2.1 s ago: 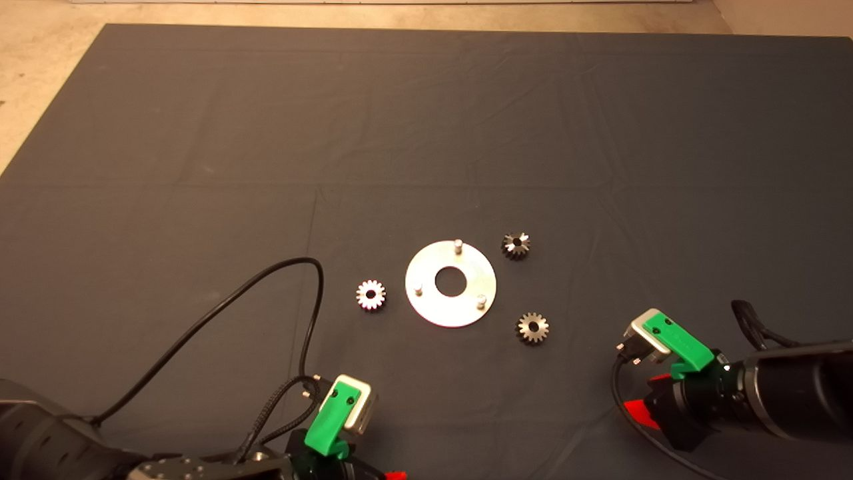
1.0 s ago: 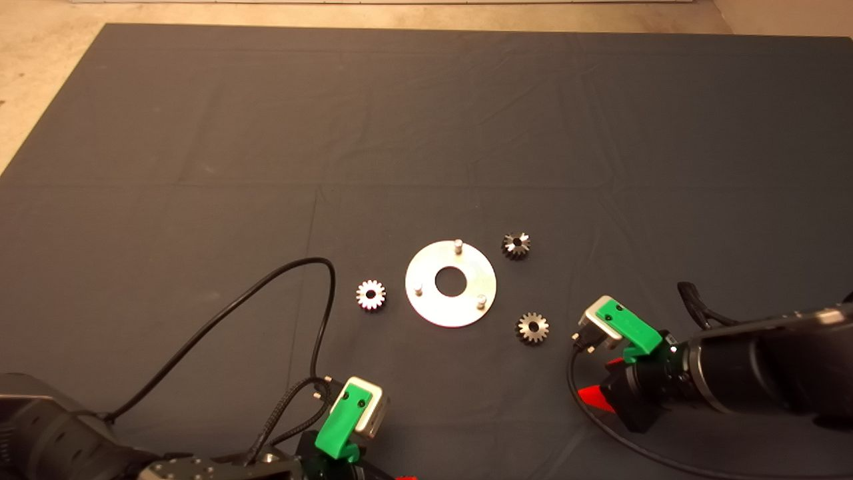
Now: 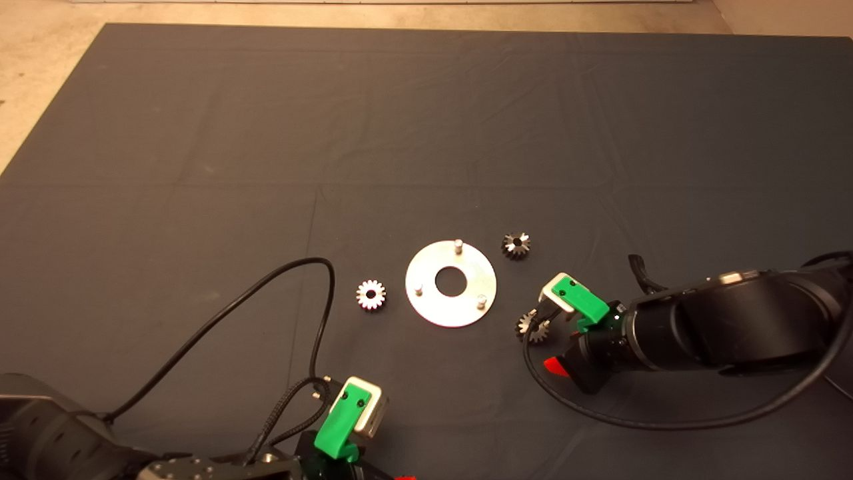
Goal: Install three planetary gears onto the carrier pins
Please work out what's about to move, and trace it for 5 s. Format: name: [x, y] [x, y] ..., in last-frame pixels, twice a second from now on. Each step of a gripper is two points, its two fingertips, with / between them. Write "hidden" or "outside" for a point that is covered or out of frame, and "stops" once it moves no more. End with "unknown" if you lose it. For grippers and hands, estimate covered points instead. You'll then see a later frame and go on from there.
robot's right gripper: [550, 364]/[572, 343] [541, 360]/[567, 335] [538, 357]/[566, 331] [534, 345]/[562, 319] [533, 342]/[562, 316] [533, 343]/[561, 317] [533, 353]/[561, 327] [524, 347]/[551, 321] [521, 353]/[545, 330] [523, 351]/[545, 330] [524, 345]/[543, 324]

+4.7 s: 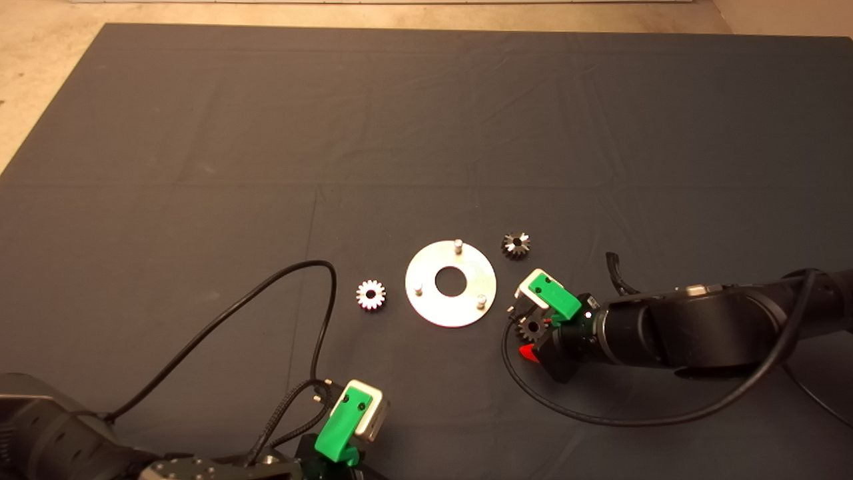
small steel gear: [533, 328] [532, 327] [531, 327] [530, 328] [530, 320] [510, 278] [503, 284] [495, 283] [488, 282] [481, 282] [481, 287]
robot's right gripper: [524, 348]/[543, 328] [524, 339]/[541, 321] [524, 338]/[540, 321] [524, 338]/[539, 322] [524, 329]/[537, 314] [503, 286]/[517, 271] [497, 293]/[511, 278] [492, 299]/[506, 285] [473, 289]/[487, 275] [476, 295]/[490, 281] [476, 299]/[490, 285]

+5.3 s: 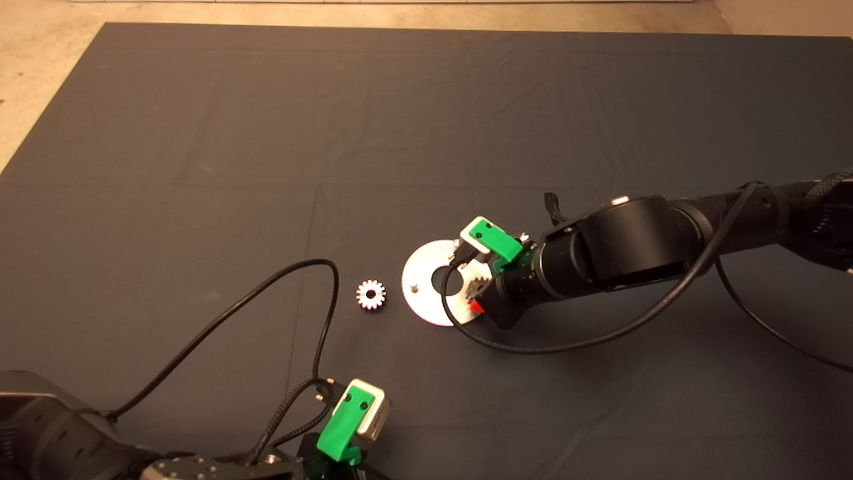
robot's left gripper: [367, 463]/outside [367, 463]/outside [367, 463]/outside [367, 463]/outside [365, 463]/outside [365, 457]/outside [364, 458]/[406, 479] [364, 454]/[406, 476] [360, 448]/[402, 469] stops

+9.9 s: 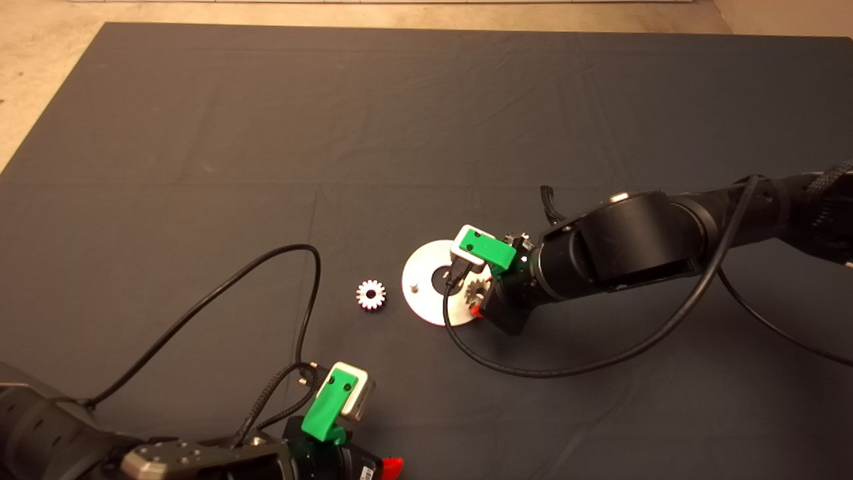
robot's left gripper: [352, 444]/[393, 464] [353, 443]/[393, 463] [352, 439]/[393, 459] [352, 438]/[392, 458] [350, 436]/[391, 456] [348, 435]/[389, 455] [346, 430]/[386, 449] [338, 429]/[378, 447] stops

